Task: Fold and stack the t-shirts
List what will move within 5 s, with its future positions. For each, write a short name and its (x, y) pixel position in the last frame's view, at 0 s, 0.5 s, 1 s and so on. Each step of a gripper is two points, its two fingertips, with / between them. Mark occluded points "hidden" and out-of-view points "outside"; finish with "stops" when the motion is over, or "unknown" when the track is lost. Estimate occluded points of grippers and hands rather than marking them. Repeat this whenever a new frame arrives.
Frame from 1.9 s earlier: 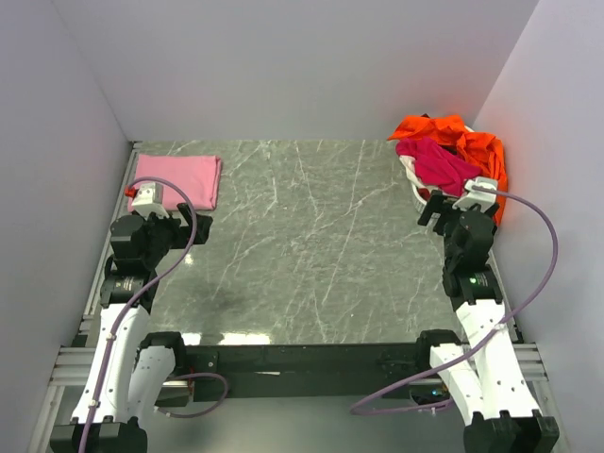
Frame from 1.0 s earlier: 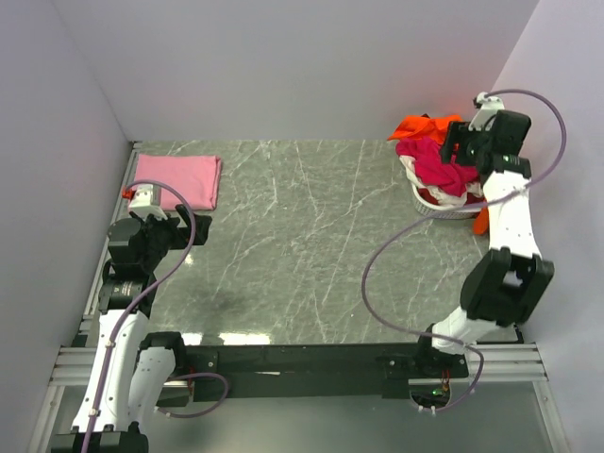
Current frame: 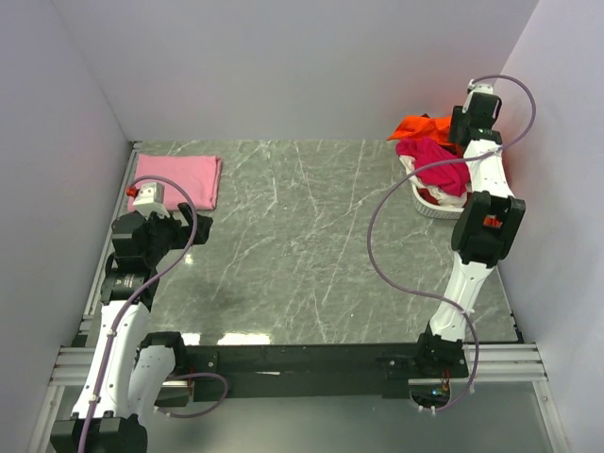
orange t-shirt: (462, 151) (462, 151) (464, 151) (464, 142) (447, 149) (407, 168) (366, 186) (334, 236) (330, 254) stops
robot's left gripper: (181, 221)/(210, 219) (181, 222)/(210, 219) (181, 222)/(210, 219) (180, 222)/(210, 219) (180, 221)/(209, 218) (181, 219)/(210, 218) (182, 219)/(211, 218) (184, 219)/(213, 219) (216, 223)/(239, 227) (276, 238)/(298, 242) (279, 257)/(297, 261)
robot's right gripper: (455, 136)/(470, 137) (459, 150)/(459, 150) (472, 116)/(472, 116) (532, 27)/(532, 27) (493, 19)/(493, 19) (424, 53)/(424, 53) (379, 80)/(379, 80) (352, 123)/(353, 122) (345, 216)/(359, 205) (359, 217)/(373, 211) (355, 193)/(368, 192)

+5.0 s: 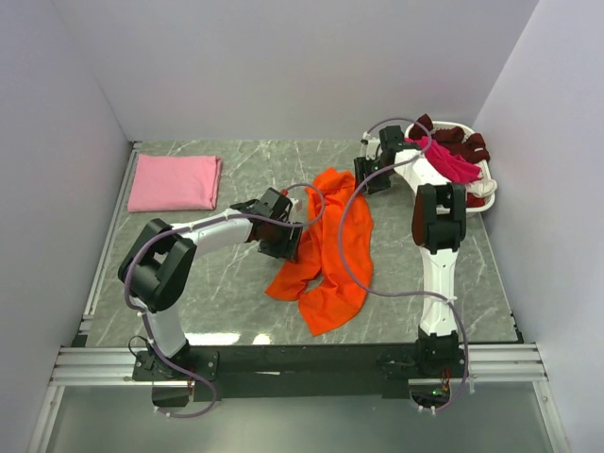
orange t-shirt: (330, 255) (330, 255) (327, 244) (332, 158) (335, 193) (311, 267) (309, 274) stops
robot's left gripper: (279, 257)/(297, 261) (290, 262)/(295, 263) (274, 240)/(274, 240) (207, 107)/(207, 107) (237, 249)/(239, 249) (234, 274)/(247, 278) (228, 226)/(247, 225) (210, 207)/(225, 204) (208, 212)/(222, 210) stops
robot's right gripper: (354, 194)/(367, 193) (351, 191)/(358, 190) (353, 175)/(353, 175) (404, 60)/(404, 60) (405, 247)/(405, 247) (399, 287)/(408, 267) (374, 218)/(385, 210) (363, 179)/(372, 178) (361, 174)/(369, 173) (360, 180)/(366, 180) (362, 181)/(362, 181)

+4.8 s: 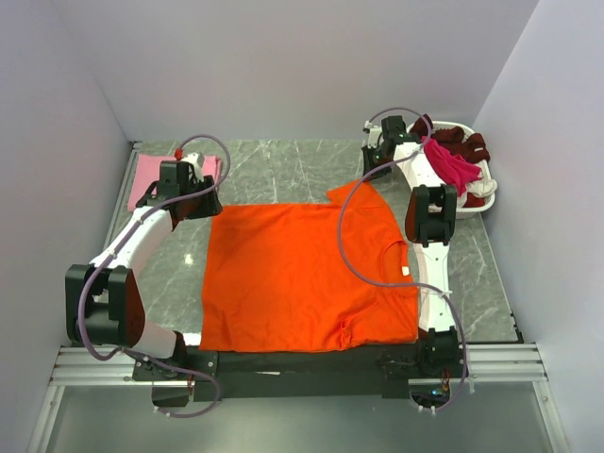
orange t-shirt: (309, 274) (309, 274) (309, 274) (310, 273) (313, 272) (313, 271) (313, 271) (313, 269) (307, 250) (331, 171) (336, 197)
robot's left gripper: (207, 210)/(222, 208) (208, 217)/(218, 214) (211, 211)/(219, 209) (218, 213)/(224, 212) (217, 202)/(224, 202) (225, 199)/(232, 199) (225, 202)/(232, 201) (230, 200)/(230, 200) (222, 170)/(222, 170) (172, 120)/(172, 120) (60, 137)/(60, 137)
robot's right gripper: (363, 181)/(363, 181) (367, 183)/(367, 183) (375, 184)/(375, 184) (383, 184)/(383, 184) (391, 179)/(391, 179) (390, 180)/(390, 180) (389, 180)/(389, 180) (389, 180)/(389, 180) (390, 158)/(390, 158) (458, 60)/(458, 60) outside

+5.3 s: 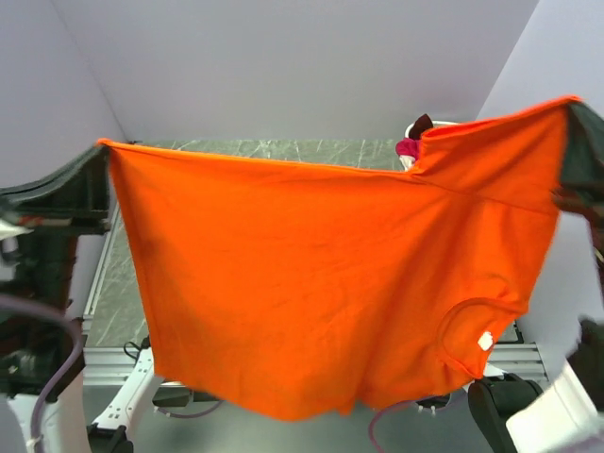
orange t-shirt: (330, 265) (325, 283) (304, 276) (298, 261) (298, 265) (298, 271) (298, 276) (299, 278) stops
robot's left gripper: (106, 139)/(106, 139) (200, 203)/(200, 203) (205, 200)/(205, 200) (198, 190)/(198, 190) (197, 195)/(197, 195) (197, 202)/(197, 202) (193, 208)/(193, 208) (193, 220)/(193, 220) (193, 232)/(193, 232) (190, 240)/(195, 236) (162, 220)/(185, 203)
robot's right gripper: (562, 87)/(562, 87) (379, 147)/(379, 147) (352, 162)/(352, 162) (363, 157)/(363, 157) (362, 182)/(362, 182) (365, 195)/(365, 195) (366, 207)/(366, 207) (368, 216)/(368, 216) (369, 226)/(369, 226) (371, 228)/(371, 228) (372, 231)/(372, 231)

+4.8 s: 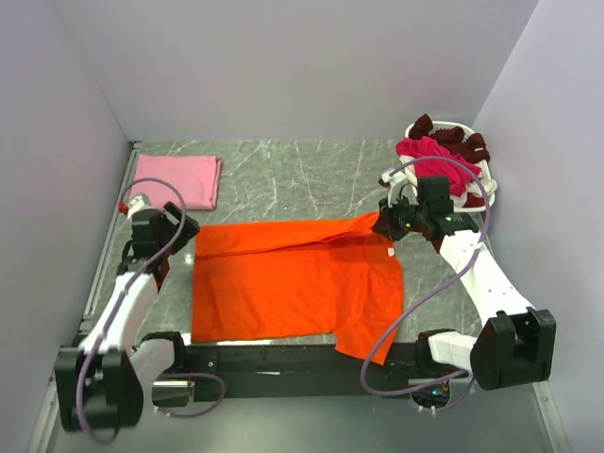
orange t-shirt: (301, 281) (301, 282) (301, 282) (301, 282) (301, 282) (301, 282) (301, 282) (303, 281) (309, 274) (316, 252) (316, 251)
robot's left gripper: (174, 239)/(195, 222) (158, 211)/(184, 199) (171, 225)/(198, 219) (174, 227)/(201, 221) (176, 227)/(202, 222) (185, 227)/(207, 223) (189, 229)/(209, 225) (189, 229)/(209, 225) (189, 229)/(209, 225) (211, 220)/(230, 217) (287, 175)/(302, 181)
robot's right gripper: (372, 229)/(372, 229) (364, 241)/(364, 241) (365, 258)/(368, 254) (347, 253)/(354, 243) (328, 267)/(333, 258) (376, 217)/(381, 215) (378, 225)/(383, 223) (383, 225)/(387, 224) (383, 210)/(385, 210) (374, 173)/(377, 172) (374, 177)/(382, 170)

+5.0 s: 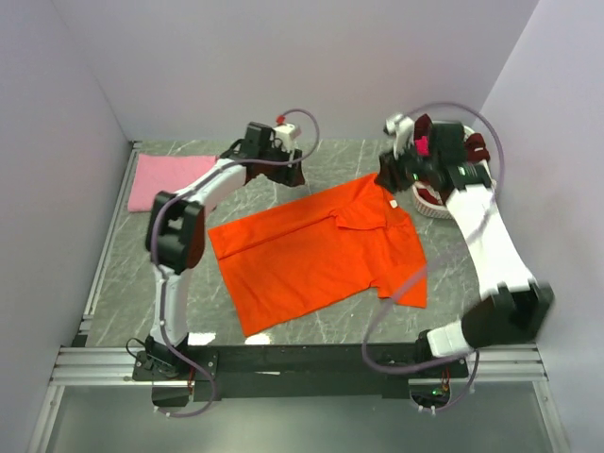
orange t-shirt: (316, 251) (316, 251) (316, 251) (305, 236) (304, 235) (303, 234) (303, 234) (303, 235) (300, 236) stops
robot's left gripper: (290, 176)/(305, 183) (312, 192)/(322, 197) (313, 197)/(313, 197) (276, 180)/(285, 183) (245, 162)/(272, 173) (267, 324)/(284, 333) (254, 325)/(266, 332) (259, 324)/(259, 324) (255, 331)/(255, 331) (254, 333)/(254, 333) (253, 325)/(253, 325)
robot's right gripper: (374, 182)/(382, 175) (371, 245)/(377, 235) (371, 244)/(376, 235) (372, 247)/(377, 237) (406, 252)/(406, 240) (407, 256)/(407, 244) (405, 263)/(405, 253) (412, 274)/(410, 263) (412, 267)/(408, 257) (407, 268)/(404, 261) (403, 227)/(403, 227)

